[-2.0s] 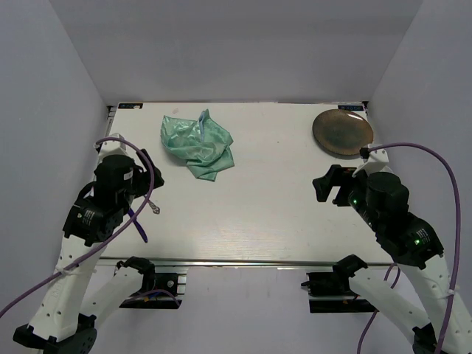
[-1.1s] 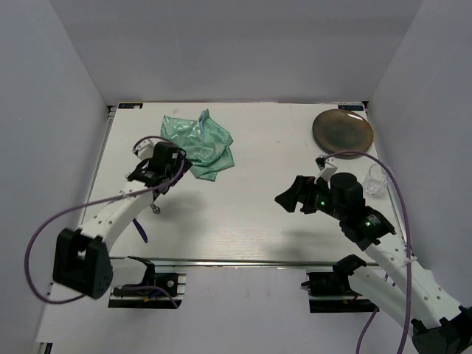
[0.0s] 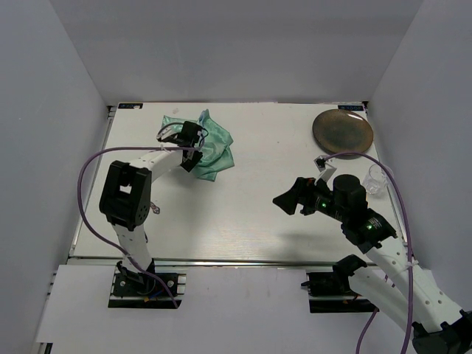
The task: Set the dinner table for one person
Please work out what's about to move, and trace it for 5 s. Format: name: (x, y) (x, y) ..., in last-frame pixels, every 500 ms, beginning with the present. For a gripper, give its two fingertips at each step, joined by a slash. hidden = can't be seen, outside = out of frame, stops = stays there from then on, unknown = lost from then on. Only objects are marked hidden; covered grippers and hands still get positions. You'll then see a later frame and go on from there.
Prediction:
green patterned placemat: (198, 145) (198, 145) (198, 145) (198, 145) (198, 145) (198, 145) (198, 145) (198, 145) (199, 145) (186, 159) (184, 162)
robot's left gripper: (192, 166)/(196, 161) (191, 169)/(197, 162) (190, 171)/(199, 161) (190, 165)/(197, 157) (192, 162)/(197, 157) (194, 165)/(199, 160) (196, 164)/(196, 163) (194, 158)/(194, 158) (176, 157)/(176, 157) (152, 185)/(152, 185) (157, 196)/(157, 196)
robot's right gripper: (274, 199)/(290, 196) (274, 200)/(290, 197) (273, 200)/(289, 198) (273, 201)/(289, 198) (272, 201)/(289, 198) (272, 201)/(289, 198) (272, 201)/(289, 198) (267, 203)/(283, 202) (247, 192)/(262, 194) (235, 176)/(249, 178) (219, 159)/(230, 160)

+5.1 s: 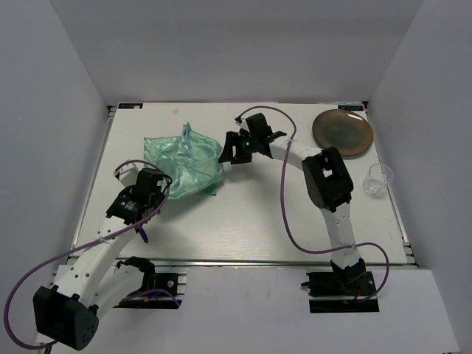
green patterned placemat: (184, 162) (190, 153) (240, 127) (249, 151) (247, 163) (247, 163) (247, 163) (247, 160) (240, 166) (242, 154) (241, 109)
robot's left gripper: (157, 196)/(157, 196) (167, 185)/(167, 185) (190, 93)/(190, 93) (185, 186)/(185, 186) (182, 183)/(182, 183) (186, 185)/(186, 185) (187, 185)/(187, 185) (183, 166)/(183, 166) (150, 108)/(150, 108) (164, 89)/(164, 89) (163, 102)/(163, 102)
robot's right gripper: (218, 162)/(230, 163) (213, 168)/(213, 168) (269, 101)/(269, 101) (272, 191)/(288, 201) (277, 171)/(293, 183) (289, 194)/(297, 210) (296, 198)/(297, 202) (305, 174)/(305, 174) (347, 116)/(347, 116) (315, 93)/(315, 93) (323, 108)/(323, 108)

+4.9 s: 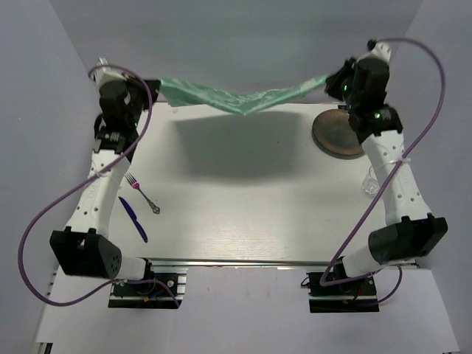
green patterned placemat: (240, 100) (242, 142) (241, 144) (239, 146) (237, 148) (236, 150) (234, 153) stops
robot's left gripper: (159, 80)/(159, 80) (156, 183)/(170, 166) (173, 140)/(189, 126) (180, 163)/(195, 149) (176, 169)/(189, 153) (175, 171)/(188, 155) (171, 178)/(185, 162) (166, 163)/(182, 147) (163, 169)/(184, 160) (165, 177)/(186, 169) (160, 175)/(181, 168)
robot's right gripper: (328, 79)/(328, 79) (308, 177)/(325, 188) (291, 159)/(310, 167) (281, 163)/(300, 167) (280, 164)/(299, 167) (279, 166)/(298, 170) (278, 166)/(297, 170) (295, 146)/(317, 147) (313, 154)/(331, 145) (314, 150)/(330, 139) (319, 143)/(326, 137)

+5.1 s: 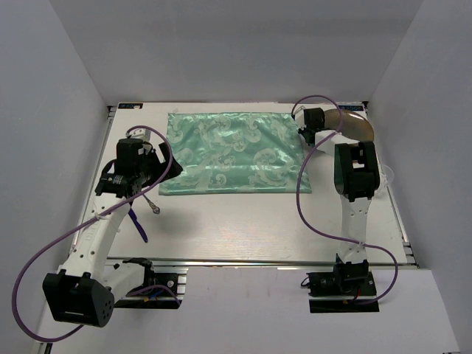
round brown plate: (344, 131) (346, 131) (342, 136) (328, 123) (292, 123) (259, 130) (239, 141) (237, 145) stops
robot's left gripper: (160, 175)/(181, 168) (159, 175)/(180, 168) (158, 175)/(179, 167) (158, 175)/(179, 167) (148, 177)/(169, 166) (137, 179)/(157, 164) stops
robot's right gripper: (320, 142)/(324, 139) (320, 142)/(322, 140) (321, 144)/(321, 143) (310, 132)/(310, 131) (286, 130)/(286, 129) (245, 147)/(245, 146) (225, 159)/(225, 159) (226, 161)/(226, 161) (228, 163)/(230, 157) (224, 167)/(231, 152) (207, 161)/(221, 144)

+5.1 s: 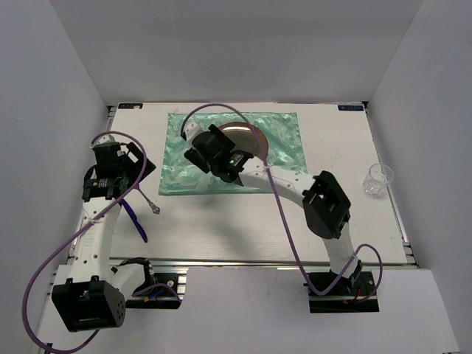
clear drinking glass: (378, 179) (378, 179) (378, 179) (378, 179) (312, 130) (288, 122) stops
robot's left gripper: (133, 180)/(152, 165) (133, 183)/(152, 167) (138, 183)/(157, 168) (139, 183)/(157, 168) (138, 182)/(157, 167) (137, 182)/(156, 167) (137, 183)/(157, 168) (136, 196)/(153, 180) (120, 214)/(135, 196) (131, 234)/(142, 218) (138, 232)/(142, 226)
robot's right gripper: (206, 157)/(222, 140) (321, 123)/(345, 129) (362, 160)/(382, 170) (368, 171)/(368, 171) (302, 123)/(302, 123) (280, 119)/(280, 119) (266, 114)/(285, 111) (262, 146)/(280, 143) (249, 194)/(264, 190) stops

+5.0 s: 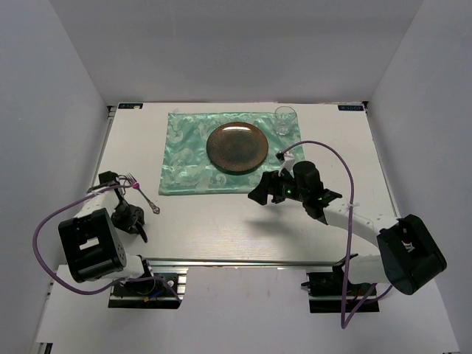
dark blue table knife: (133, 219) (132, 222) (129, 209) (158, 161) (250, 146) (280, 163) (284, 166) (288, 169) (291, 164) stops
robot's left gripper: (138, 233)/(143, 225) (139, 231)/(141, 228) (136, 216)/(137, 213) (161, 166)/(163, 164) (255, 155)/(258, 153) (281, 174)/(284, 172) (286, 178)/(289, 177) (289, 179)/(292, 178) (293, 173)/(295, 172) stops
robot's right gripper: (248, 194)/(263, 190) (250, 192)/(264, 188) (252, 192)/(266, 188) (266, 166)/(286, 165) (314, 143)/(339, 149) (324, 151)/(349, 158) (326, 153)/(352, 159) (324, 156)/(350, 162) stops

